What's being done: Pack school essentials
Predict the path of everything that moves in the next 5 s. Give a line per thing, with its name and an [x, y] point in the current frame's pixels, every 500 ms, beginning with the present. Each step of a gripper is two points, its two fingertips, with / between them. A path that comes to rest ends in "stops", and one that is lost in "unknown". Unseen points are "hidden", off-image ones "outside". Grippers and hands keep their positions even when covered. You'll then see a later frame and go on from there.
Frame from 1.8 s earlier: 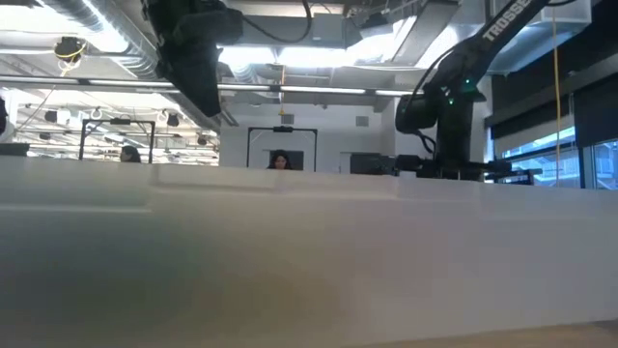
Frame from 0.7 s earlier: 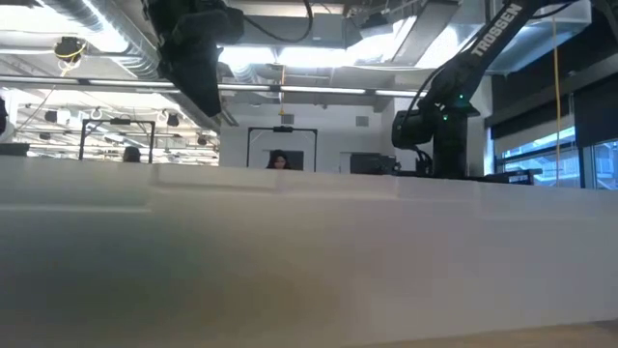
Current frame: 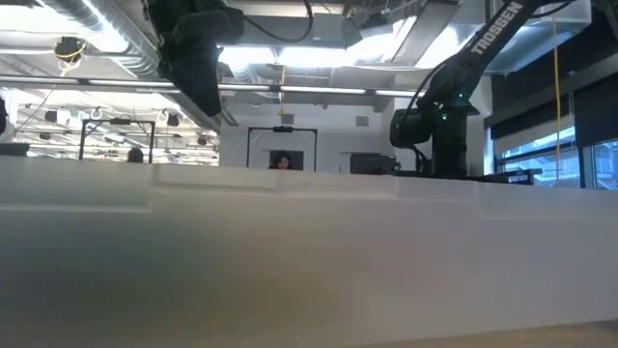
purple pen: hidden hidden hidden [350, 148] [329, 97] [315, 26] [283, 42] [263, 83] [250, 120] [247, 134] hidden
robot's left gripper: [212, 116]/[216, 114] [212, 116]/[216, 114] [212, 116]/[217, 114] [208, 114]/[215, 110] [192, 69]/[198, 60] [191, 2]/outside outside outside stops
robot's right gripper: [440, 232]/[445, 232] [438, 230]/[443, 230] [426, 226]/[431, 227] [382, 179]/[385, 180] [352, 115]/[351, 119] [350, 47]/[345, 54] [316, 60]/[310, 68] [329, 158]/[322, 164] [332, 173]/[325, 178] [332, 186]/[324, 191] [333, 183]/[321, 191]

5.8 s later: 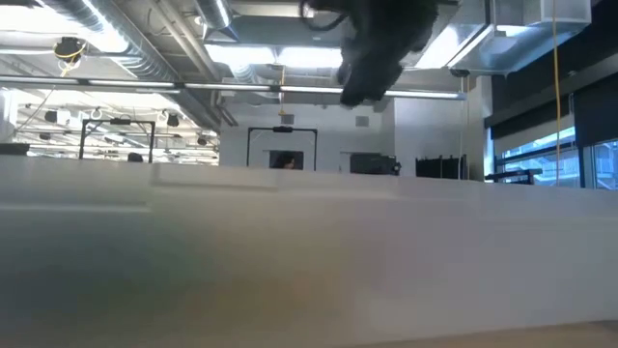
robot's left gripper: outside outside [164, 66]/[173, 59] [171, 114]/[182, 112] [141, 131]/[152, 131] [134, 163]/[143, 165] [118, 189]/[126, 191] [126, 201]/[134, 204] [121, 206]/[130, 209] [124, 208]/[132, 211] [124, 214]/[133, 218]
robot's right gripper: [348, 92]/[341, 106] [337, 64]/[340, 76] [325, 95]/[330, 103] [329, 104]/[332, 111] [324, 99]/[327, 106] stops

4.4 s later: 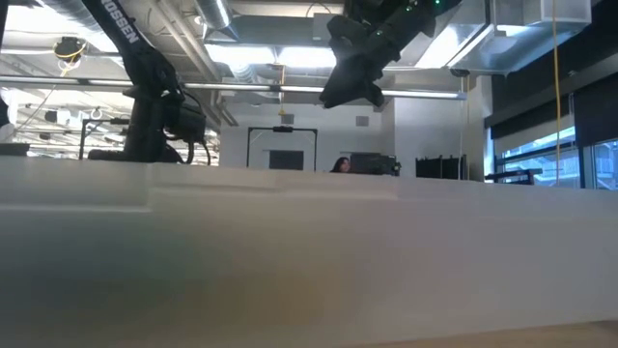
yellow-handled scissors: hidden hidden hidden hidden hidden hidden hidden [169, 124] [158, 68] [147, 13] [164, 4]
robot's left gripper: [123, 207]/[131, 209] [123, 213]/[131, 217] [126, 215]/[135, 218] [130, 216]/[134, 218] [132, 217]/[133, 218] [140, 205]/[140, 206] [150, 164]/[151, 163] [169, 125]/[170, 124] [180, 26]/[180, 24] outside outside
robot's right gripper: [321, 100]/[325, 106] [320, 98]/[324, 105] [320, 98]/[324, 105] [320, 98]/[324, 105] [320, 98]/[324, 105] [341, 73]/[344, 80] [357, 76]/[359, 83] [378, 84]/[378, 90] [404, 18]/[400, 29] outside/[425, 5] [367, 91]/[357, 101]

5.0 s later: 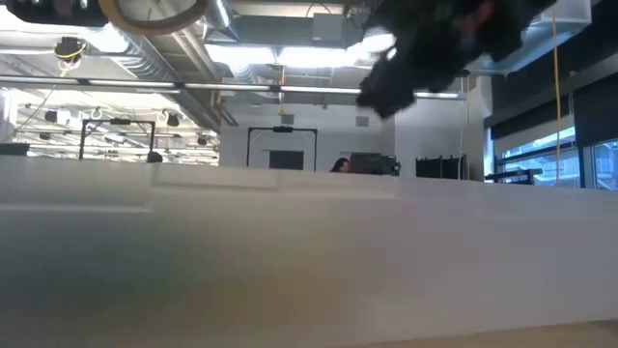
yellow-handled scissors: [164, 4] [170, 5] [172, 5] [168, 33] [165, 60] [170, 92] [183, 108] [186, 145] [188, 188] [188, 205] [188, 205]
translucent plastic pencil box: [309, 255] [309, 255] [309, 255] [309, 255] [309, 255] [309, 255] [298, 254] [293, 253] stops
robot's left gripper: outside outside outside outside outside [85, 55]/[84, 50] [92, 82]/[91, 78] [87, 82]/[86, 77] [96, 105]/[87, 73] [133, 117]/[130, 85] [178, 73]/[179, 42]
robot's right gripper: [367, 91]/[357, 101] [329, 191]/[323, 194] [324, 198]/[321, 200] [343, 87]/[338, 95] outside/[366, 12] outside/[368, 9] outside/[368, 10] outside/[368, 11] outside/[368, 11] outside/[368, 11] [398, 24]/[393, 35]

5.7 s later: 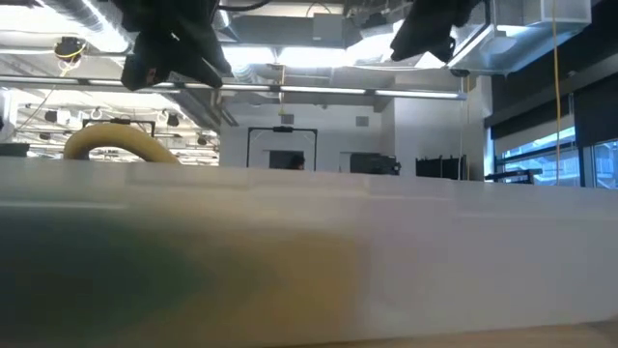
robot's left gripper: [220, 85]/[226, 73] [212, 113]/[219, 105] [216, 131]/[222, 127] [214, 141]/[222, 138] stops
robot's right gripper: [393, 51]/[393, 60] [347, 75]/[353, 87] [315, 149]/[325, 153] [309, 177]/[319, 179] [318, 177]/[330, 184] [311, 195]/[323, 198] [308, 207]/[320, 209] [305, 203]/[318, 206] [300, 166]/[313, 174] [306, 200]/[320, 206] [304, 211]/[317, 217]

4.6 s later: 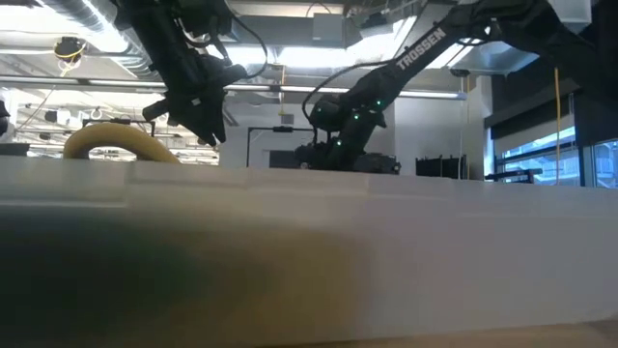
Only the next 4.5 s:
robot's right gripper: [307, 204]/[320, 209] [304, 211]/[317, 217] [308, 210]/[322, 217] [308, 182]/[322, 189] [310, 204]/[324, 211] [303, 208]/[318, 214] [303, 211]/[317, 217] [303, 210]/[317, 215] [311, 213]/[325, 217] [305, 211]/[320, 217]

